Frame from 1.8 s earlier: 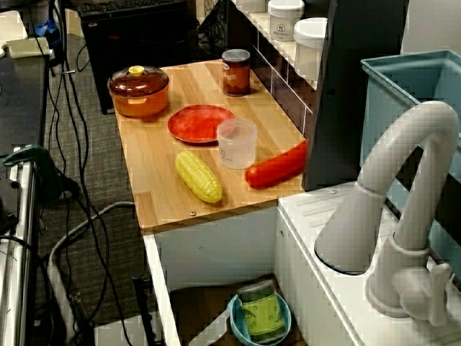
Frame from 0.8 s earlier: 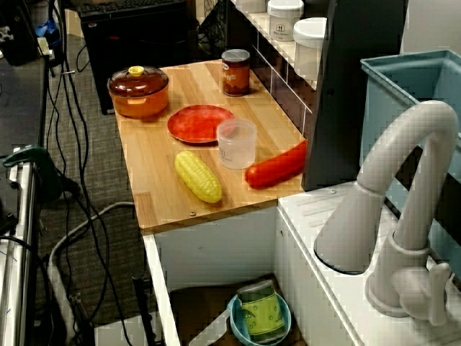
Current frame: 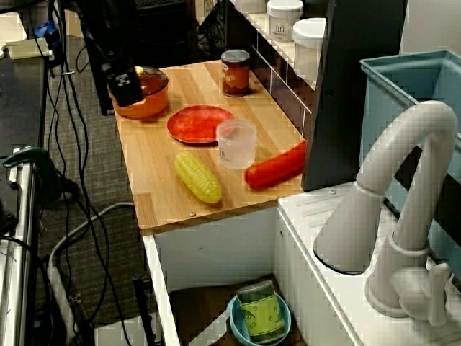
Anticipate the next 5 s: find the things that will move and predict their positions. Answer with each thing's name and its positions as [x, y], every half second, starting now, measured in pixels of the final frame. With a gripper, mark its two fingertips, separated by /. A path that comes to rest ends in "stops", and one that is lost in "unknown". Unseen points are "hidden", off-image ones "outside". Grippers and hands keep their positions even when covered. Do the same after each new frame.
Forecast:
black robot gripper: [131, 103]/[110, 79] [198, 108]/[177, 85] [249, 111]/[227, 90] [272, 115]/[250, 94] [260, 123]/[238, 101] [252, 128]/[232, 106] [255, 138]/[234, 114] [253, 152]/[232, 126] [251, 156]/[230, 131] [247, 157]/[230, 135] [241, 155]/[231, 139]

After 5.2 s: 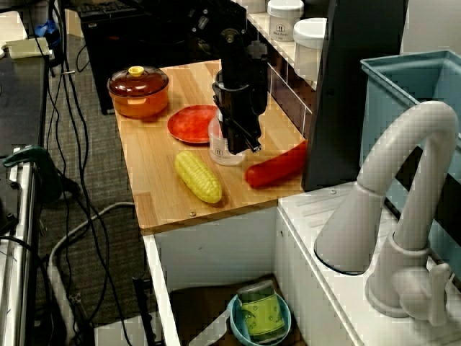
clear plastic container: [228, 140] [223, 113] [218, 86] [213, 59] [217, 31] [223, 4] [230, 1] [237, 0] [249, 1] [256, 1] [261, 1]
black robot gripper: [238, 152]/[232, 142] [233, 122]/[227, 112] [228, 93]/[222, 83] [223, 63]/[217, 53] [226, 31]/[221, 24] [230, 2]/[224, 0] outside outside outside outside outside

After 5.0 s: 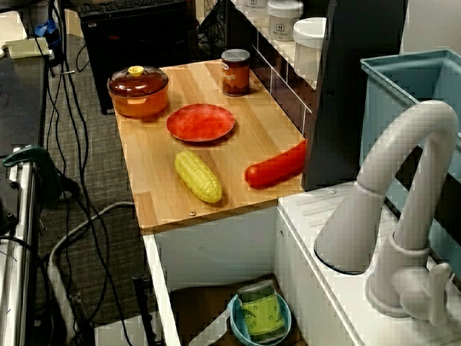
black robot gripper: outside outside outside outside outside outside outside outside outside [145, 25]/[175, 6] [144, 41]/[176, 20]

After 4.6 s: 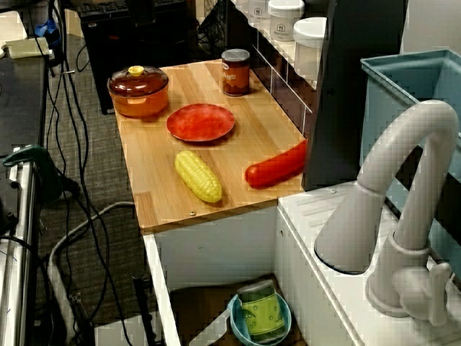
black robot gripper: [145, 25]/[175, 6] [144, 44]/[176, 24] [143, 63]/[176, 42] [147, 85]/[179, 64] [153, 107]/[184, 84] [154, 137]/[187, 114] [164, 154]/[194, 130] [171, 164]/[200, 140] [177, 176]/[205, 151] [182, 182]/[208, 155] [183, 185]/[207, 158]

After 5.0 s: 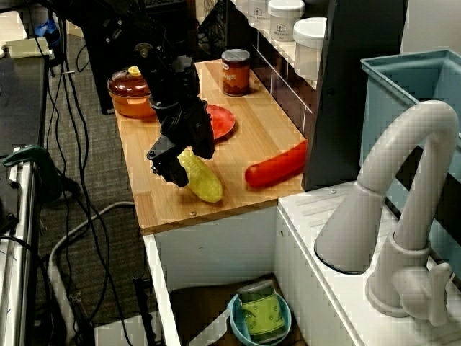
yellow toy corn cob: [199, 176] [201, 175] [203, 174] [203, 173] [200, 149] [197, 118] [190, 87] [182, 65] [179, 41] [179, 19] [177, 1]
black robot gripper: [183, 185]/[207, 158] [185, 184]/[207, 158] [187, 183]/[206, 159] [185, 181]/[203, 159] [181, 158]/[199, 136] [178, 125]/[196, 105] [170, 95]/[188, 76] [158, 71]/[178, 53] [156, 47]/[176, 30] [156, 24]/[175, 10] [154, 1]/[173, 0]

